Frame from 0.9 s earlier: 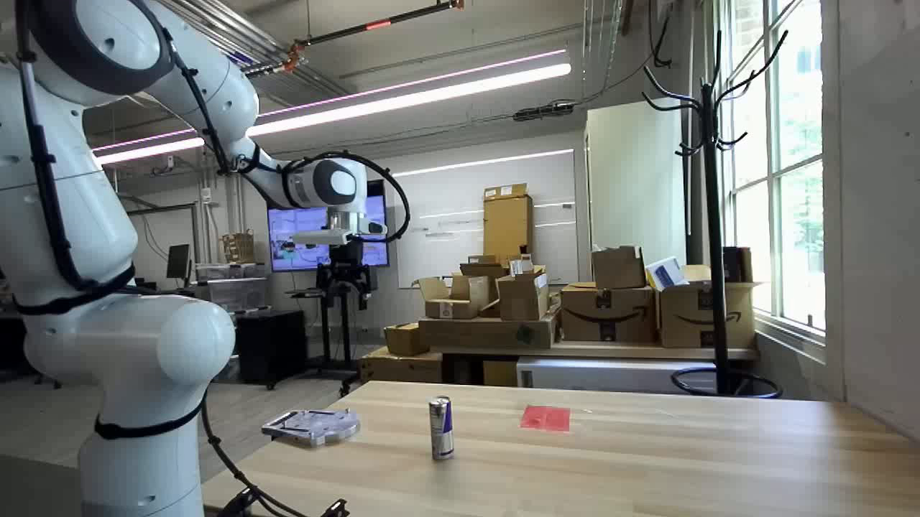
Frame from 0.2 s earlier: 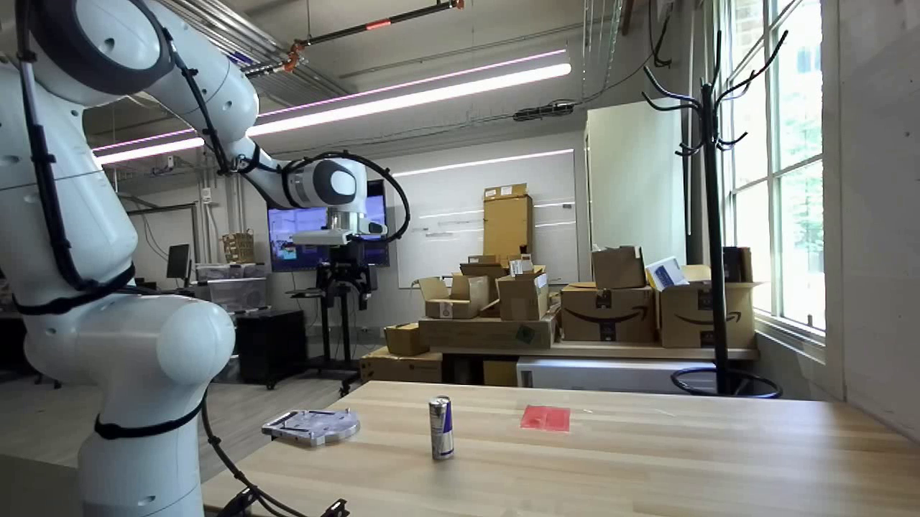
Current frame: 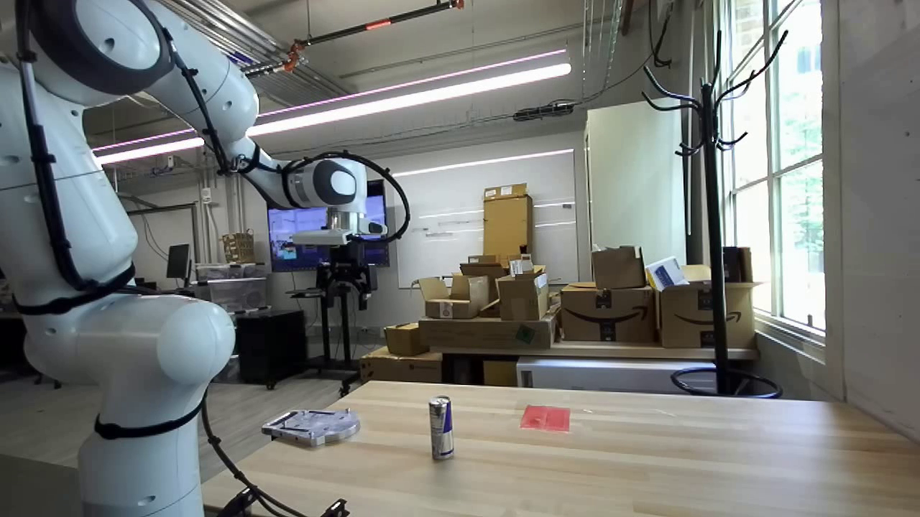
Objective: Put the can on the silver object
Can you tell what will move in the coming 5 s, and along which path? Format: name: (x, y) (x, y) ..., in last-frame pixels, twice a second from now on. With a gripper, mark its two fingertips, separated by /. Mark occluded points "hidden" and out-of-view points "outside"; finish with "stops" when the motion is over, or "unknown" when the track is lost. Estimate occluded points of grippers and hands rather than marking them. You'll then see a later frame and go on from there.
silver and blue drink can: (441, 428) (441, 428) (441, 428) (441, 428) (441, 428) (441, 428) (441, 428) (442, 427) (442, 425) (441, 421) (421, 386)
gripper: (363, 310)/(331, 308) (378, 312)/(347, 309) (416, 320)/(388, 316) (434, 345)/(408, 339) (446, 374)/(421, 367) (456, 396)/(431, 389) (454, 408)/(429, 401) (453, 418)/(427, 410) (448, 426)/(426, 419) (448, 422)/(432, 417) (441, 382)/(423, 380)

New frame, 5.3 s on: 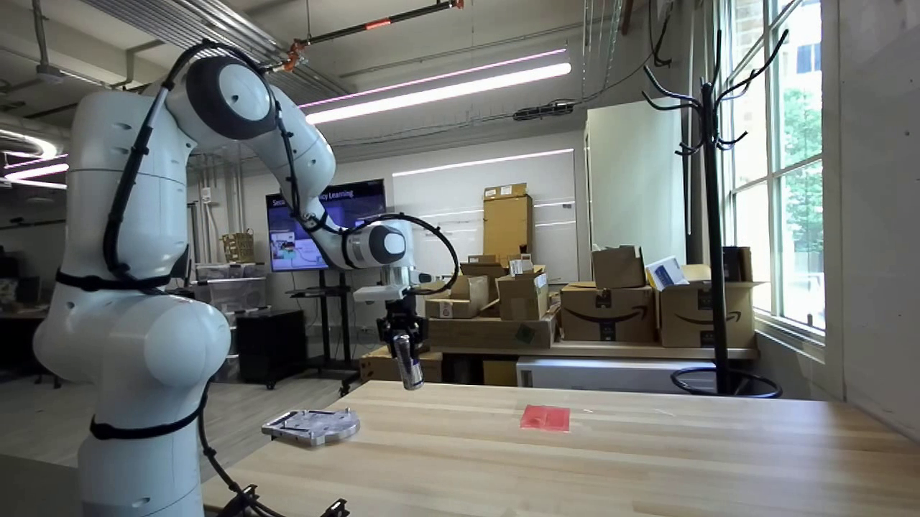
silver and blue drink can: (407, 362) (380, 348) (359, 349) (342, 358) (333, 371) (328, 385) (322, 395) stops
gripper: (416, 359)/(397, 359) (386, 340)/(366, 343) (369, 343)/(348, 346) (351, 355)/(330, 358) (343, 367)/(322, 371) (338, 382)/(318, 385) (331, 391)/(310, 394) (333, 391)/(308, 395) (338, 380)/(306, 385) (354, 348)/(323, 350) (397, 336)/(367, 336)

